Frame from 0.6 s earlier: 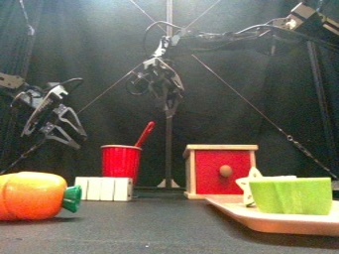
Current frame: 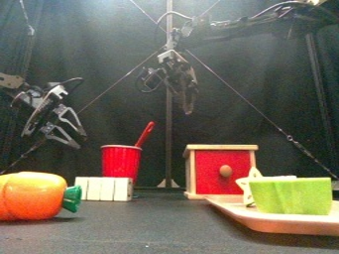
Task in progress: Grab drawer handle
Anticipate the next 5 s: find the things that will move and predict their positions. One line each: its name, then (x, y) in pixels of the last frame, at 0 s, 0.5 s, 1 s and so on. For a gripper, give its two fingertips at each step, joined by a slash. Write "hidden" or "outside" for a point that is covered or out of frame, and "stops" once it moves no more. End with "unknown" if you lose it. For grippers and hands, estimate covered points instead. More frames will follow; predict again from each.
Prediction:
left gripper: (86, 138)/(79, 147) (90, 125)/(85, 135) (94, 112)/(90, 123) (103, 100)/(100, 112) (119, 92)/(117, 105) (136, 83)/(135, 98) (166, 97)/(162, 110) (197, 112)/(189, 122) (207, 124)/(198, 132) (211, 137)/(203, 143) (212, 140)/(204, 145)
right gripper: (187, 112)/(189, 114) (198, 113)/(202, 114) (210, 113)/(214, 115) (220, 111)/(225, 115) (229, 106)/(233, 116) (238, 100)/(241, 117) (238, 119)/(243, 135) (237, 138)/(245, 152) (231, 149)/(240, 162) (223, 157)/(233, 169) (224, 162)/(235, 174)

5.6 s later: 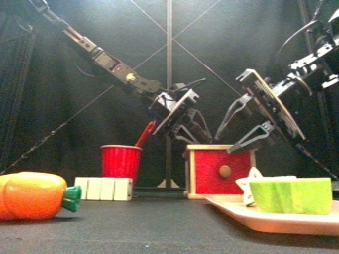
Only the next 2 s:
right gripper: (216, 139)/(228, 152) (222, 143)/(234, 156) (225, 155)/(237, 167) (223, 164)/(236, 172) (222, 172)/(235, 178)

